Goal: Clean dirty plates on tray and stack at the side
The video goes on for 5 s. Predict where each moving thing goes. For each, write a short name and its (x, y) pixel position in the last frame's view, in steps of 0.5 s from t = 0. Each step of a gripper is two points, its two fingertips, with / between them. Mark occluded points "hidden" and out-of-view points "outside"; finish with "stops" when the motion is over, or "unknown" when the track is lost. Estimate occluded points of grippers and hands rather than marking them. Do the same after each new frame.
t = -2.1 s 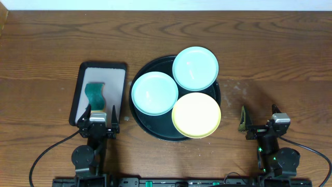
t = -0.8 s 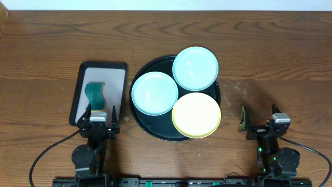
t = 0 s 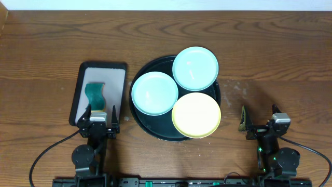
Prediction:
robot's left gripper: (91, 106)/(113, 107) (91, 106)/(113, 107) (89, 105)/(112, 106) (79, 90)/(105, 92) (83, 81)/(106, 81) (92, 79)/(113, 78) (90, 79)/(111, 77) (83, 82)/(103, 76) (83, 83)/(103, 77) (87, 92)/(104, 88) (90, 95)/(101, 93)
robot's right gripper: (244, 106)/(272, 105) (244, 106)/(272, 105) (242, 105)/(270, 102) (243, 85)/(273, 76) (236, 59)/(261, 56) (222, 60)/(240, 60) (180, 82)/(192, 83) (173, 90)/(180, 91) (175, 92)/(177, 93) stops

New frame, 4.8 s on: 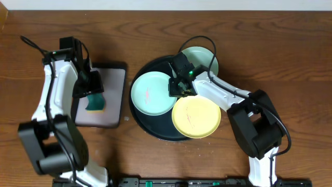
green and yellow sponge: (95, 97) (95, 97) (95, 97) (95, 97) (95, 98) (95, 98) (95, 90) (94, 91) (92, 86) (89, 81) (88, 76)
robot's left gripper: (87, 94)/(100, 91) (93, 99)/(101, 97) (92, 96)/(99, 94) (91, 94)/(98, 93) (92, 96)/(99, 95) (94, 96)/(95, 95) (85, 82)/(88, 81) (84, 86)/(96, 83) (95, 93)/(96, 93) (90, 83)/(92, 83) (85, 76)/(86, 75)

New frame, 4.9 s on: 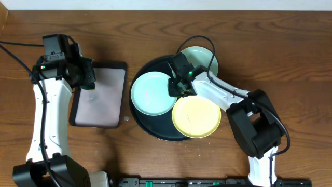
light green plate: (196, 69) (196, 69) (196, 69) (196, 69) (196, 69) (195, 68) (192, 66) (189, 64) (193, 65) stops
yellow plate: (196, 115) (196, 115) (196, 115) (196, 115) (196, 115) (197, 115) (199, 112) (201, 109) (199, 112) stops
green and yellow sponge: (87, 76) (93, 76) (100, 76) (123, 85) (143, 92) (151, 93) (153, 94) (154, 96) (144, 94) (149, 89) (143, 90)
robot's left gripper: (85, 76)/(86, 75) (85, 76)/(86, 75) (96, 75)/(97, 75) (137, 89)/(138, 89) (143, 94)/(144, 93) (154, 89)/(156, 89) (144, 95)/(146, 95) (155, 95)/(156, 95) (141, 95)/(143, 94) (151, 89)/(152, 89) (140, 90)/(142, 90)

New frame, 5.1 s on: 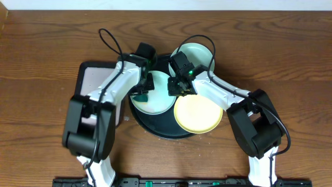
light green plate: (153, 92) (153, 94) (154, 81) (154, 67) (160, 60) (172, 64) (221, 63) (249, 73) (245, 81) stops
green and yellow sponge: (142, 90) (108, 64) (105, 67) (103, 70) stops
robot's left gripper: (139, 90)/(141, 90) (103, 61)/(104, 61) (97, 68)/(99, 67) stops
robot's right gripper: (175, 91)/(175, 91) (174, 88)/(174, 88) (177, 73)/(177, 73) (171, 67)/(171, 67) (177, 63)/(177, 63) (178, 76)/(178, 76) (257, 58)/(257, 58) (275, 82)/(275, 82) (267, 87)/(269, 88) (248, 84)/(259, 88) (216, 104)/(226, 101)

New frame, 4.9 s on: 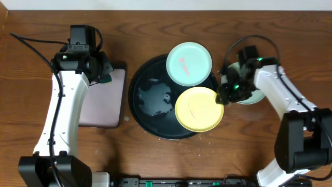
yellow plate: (199, 109) (192, 109) (186, 108) (172, 103) (162, 102) (161, 103) (161, 102) (161, 102) (161, 103) (160, 102) (159, 100)
green and yellow sponge: (103, 71) (103, 71) (103, 72) (103, 72) (103, 72) (105, 72) (115, 75) (137, 88) (155, 101) (159, 106) (154, 102)
robot's left gripper: (98, 70)/(100, 69) (98, 70)/(100, 70) (98, 71)/(100, 71) (98, 71)/(100, 71) (98, 72)/(100, 71) (100, 71)/(102, 71) (108, 72)/(110, 72) (141, 89)/(142, 89) (152, 103)/(153, 103) (163, 108)/(164, 108) (148, 105)/(150, 105)
robot's right gripper: (218, 101)/(229, 99) (218, 104)/(225, 103) (220, 106)/(220, 106) (189, 96)/(189, 96) (181, 101)/(184, 101) (181, 93)/(187, 93) (181, 96)/(181, 96) stops

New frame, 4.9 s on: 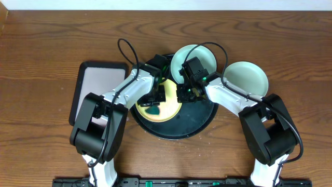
yellow plate: (159, 100) (159, 100) (159, 99) (159, 99) (159, 100) (160, 101) (159, 100) (159, 100) (162, 97) (169, 87) (176, 79)
green and yellow sponge: (154, 102) (152, 102) (151, 102) (152, 99) (156, 95) (157, 102) (153, 97) (137, 87) (121, 77) (116, 77) (116, 77)
robot's left gripper: (150, 104)/(151, 104) (160, 108)/(161, 108) (145, 100)/(147, 100) (158, 104)/(160, 104) (149, 94)/(151, 94) (158, 105)/(159, 105) (155, 90)/(157, 90) (138, 80)/(140, 80) (111, 75)/(112, 75) stops
robot's right gripper: (181, 97)/(181, 97) (181, 96)/(181, 96) (181, 96)/(181, 96) (181, 96)/(181, 96) (181, 96)/(181, 96) (181, 96)/(181, 96) (181, 96)/(181, 96) (181, 96)/(181, 96) (184, 89)/(184, 89) (191, 80)/(191, 80) (194, 70)/(194, 70)

